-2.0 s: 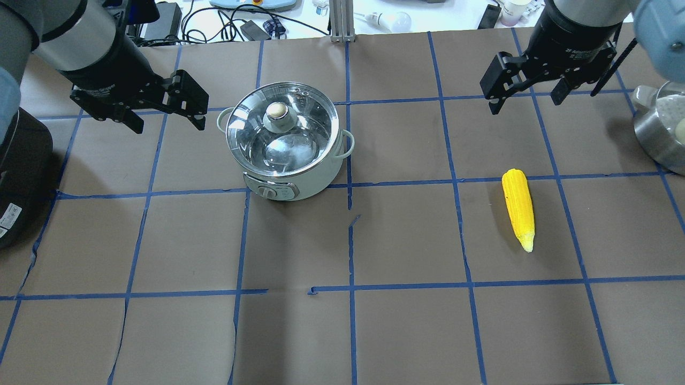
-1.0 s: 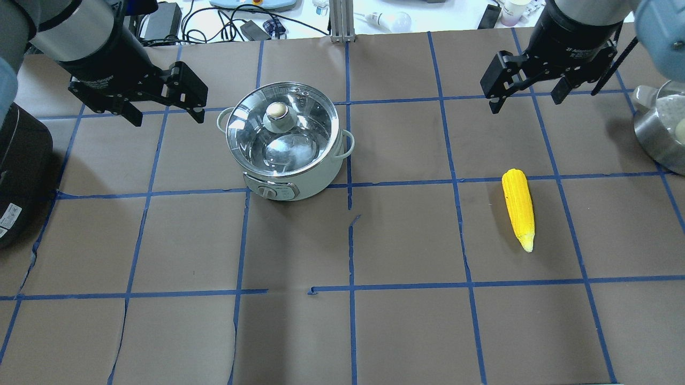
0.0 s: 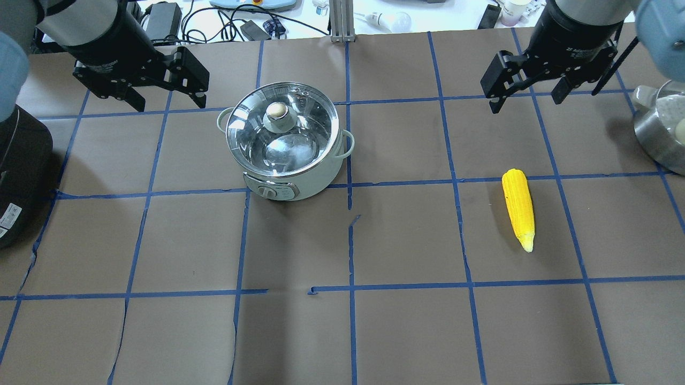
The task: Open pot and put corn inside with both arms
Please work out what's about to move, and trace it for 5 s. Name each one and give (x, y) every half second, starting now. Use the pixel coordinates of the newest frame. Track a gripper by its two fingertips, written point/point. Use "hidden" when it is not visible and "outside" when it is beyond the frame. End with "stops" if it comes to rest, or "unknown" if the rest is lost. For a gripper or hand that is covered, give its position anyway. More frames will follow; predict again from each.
glass pot lid: (283, 128) (283, 128) (283, 128) (283, 128) (283, 128) (283, 128) (283, 128) (282, 126) (278, 121) (248, 107) (181, 118)
robot's left gripper: (149, 101)/(204, 97) (193, 82)/(243, 77) (242, 101)/(285, 92) (252, 105)/(293, 98) (257, 108)/(294, 102) (266, 112)/(297, 106) (269, 115)/(298, 110) (271, 117)/(294, 114) (268, 113)/(291, 110) (237, 90)/(261, 87) (165, 98)/(189, 96)
robot's right gripper: (495, 108)/(552, 100) (495, 108)/(552, 100) (495, 108)/(552, 100) (495, 109)/(552, 101) (496, 110)/(553, 102) (495, 111)/(552, 102) (495, 112)/(552, 103) (499, 112)/(555, 104) (511, 109)/(567, 105) (519, 110)/(573, 106) (516, 137)/(562, 133)

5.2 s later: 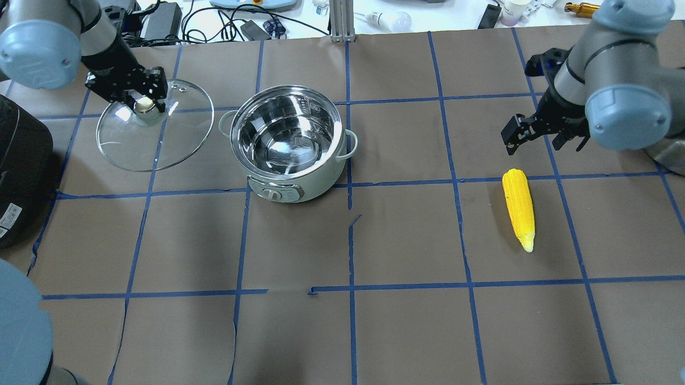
glass pot lid: (155, 125) (149, 148) (143, 170) (145, 172) (148, 178) (149, 179) stops
yellow corn cob: (519, 209) (519, 209) (519, 209) (520, 208) (524, 201) (523, 171) (482, 140) (418, 129) (354, 131) (293, 134) (282, 138)
robot's left gripper: (142, 109)/(165, 107) (123, 145)/(143, 144) (129, 159)/(148, 156) (131, 162)/(150, 159) (134, 168)/(153, 164) (133, 169)/(152, 164) (130, 169)/(153, 162) (114, 154)/(152, 145) (105, 126)/(151, 118) (100, 107)/(154, 101) (105, 109)/(160, 103)
robot's right gripper: (511, 151)/(554, 146) (502, 186)/(540, 182) (500, 201)/(535, 197) (504, 204)/(527, 202) (513, 197)/(529, 196) (515, 167)/(530, 165) (477, 128)/(494, 127) (404, 116)/(421, 117) (336, 116)/(352, 118) (294, 119)/(309, 122) (282, 123)/(297, 125)

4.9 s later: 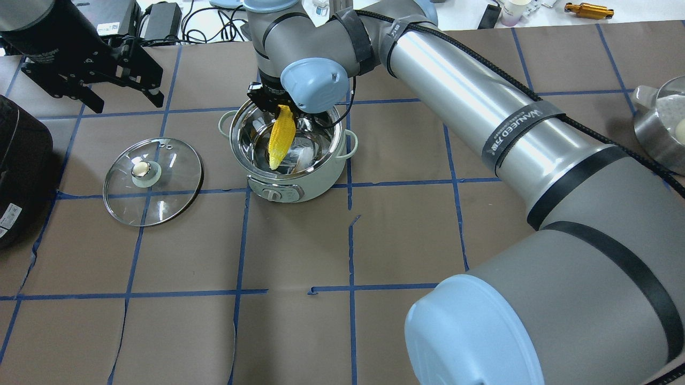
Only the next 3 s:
yellow corn cob: (281, 137) (283, 144) (287, 144) (290, 143) stops
robot's left gripper: (105, 108)/(160, 103) (110, 106)/(165, 101) (121, 105)/(178, 102) (131, 103)/(188, 100) (139, 100)/(197, 97) (172, 107)/(229, 105) (156, 105)/(214, 101)
robot's right gripper: (282, 121)/(297, 124) (282, 130)/(297, 131) (282, 136)/(301, 138) (272, 120)/(314, 124) (323, 96)/(372, 99) (415, 102)/(471, 101) (479, 97)/(535, 96)

